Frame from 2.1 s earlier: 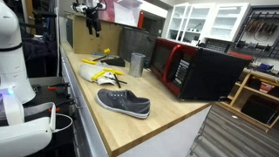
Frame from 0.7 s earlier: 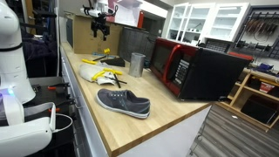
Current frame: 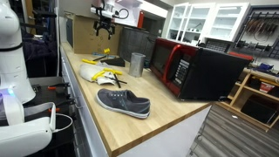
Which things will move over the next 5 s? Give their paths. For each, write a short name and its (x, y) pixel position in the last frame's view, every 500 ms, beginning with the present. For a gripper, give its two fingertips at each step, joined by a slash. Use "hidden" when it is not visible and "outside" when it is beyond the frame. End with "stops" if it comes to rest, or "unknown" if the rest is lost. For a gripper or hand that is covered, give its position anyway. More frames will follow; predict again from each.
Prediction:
yellow T-handle hex key: (107, 54) (107, 54) (107, 54) (107, 54) (107, 54) (107, 54) (107, 54) (107, 54) (108, 57) (109, 60) (110, 62)
gripper: (109, 40)/(98, 36) (112, 40)/(100, 36) (113, 43)/(102, 39) (113, 46)/(103, 42) (113, 49)/(103, 45) (111, 51)/(105, 48) (109, 50)/(106, 49) (109, 50)/(106, 49) (109, 47)/(106, 46) (111, 42)/(109, 41) (113, 42)/(109, 41)

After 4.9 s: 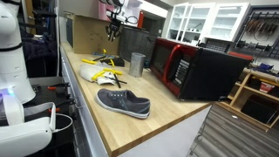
gripper: (112, 42)/(109, 41) (115, 44)/(107, 41) (116, 45)/(106, 41) (118, 48)/(109, 44) (119, 51)/(113, 49) (118, 53)/(114, 51) (118, 53)/(114, 51) (116, 59)/(114, 56) (115, 63)/(113, 60) (115, 65)/(113, 62) (113, 66)/(112, 62)

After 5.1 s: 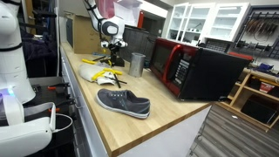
gripper: (113, 66)/(111, 62) (111, 66)/(111, 63) (110, 66)/(110, 65) (110, 65)/(109, 63) (108, 64)/(105, 60) (103, 66)/(98, 62) (107, 65)/(99, 61) (111, 63)/(102, 60) (112, 64)/(103, 61) (110, 66)/(103, 64) (110, 66)/(104, 63)

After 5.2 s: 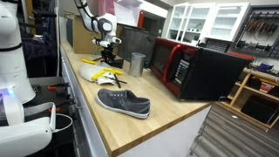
gripper: (109, 65)/(106, 64) (110, 64)/(110, 64) (109, 63)/(107, 62) (108, 66)/(102, 63) (107, 68)/(103, 65) (107, 67)/(103, 65) (109, 63)/(107, 62) (112, 59)/(111, 59) (110, 65)/(106, 62) (110, 69)/(105, 66) (109, 68)/(106, 66)

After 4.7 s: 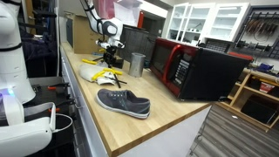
yellow T-handle hex key: (109, 66) (110, 66) (113, 67) (114, 68) (114, 68) (114, 68) (114, 68) (114, 68) (115, 68) (115, 68) (116, 66)
gripper: (109, 68)/(106, 66) (109, 68)/(106, 66) (114, 68)/(111, 66) (120, 66)/(120, 64) (119, 65)/(118, 62) (117, 67)/(116, 63) (117, 68)/(118, 65) (116, 70)/(121, 67) (114, 70)/(121, 68) (116, 71)/(119, 70) (119, 68)/(120, 68)

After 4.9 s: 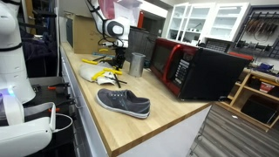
yellow T-handle hex key: (115, 68) (119, 61) (127, 52) (118, 55) (110, 58) (109, 64) (108, 69) (110, 73) (111, 75) stops
gripper: (118, 70)/(119, 69) (124, 62)/(125, 61) (130, 53)/(131, 52) (120, 53)/(121, 52) (110, 58)/(110, 57) (106, 64)/(105, 63) (109, 67)/(107, 67) (113, 68)/(111, 68) (113, 67)/(104, 66) (116, 58)/(107, 54) (116, 56)/(112, 53)

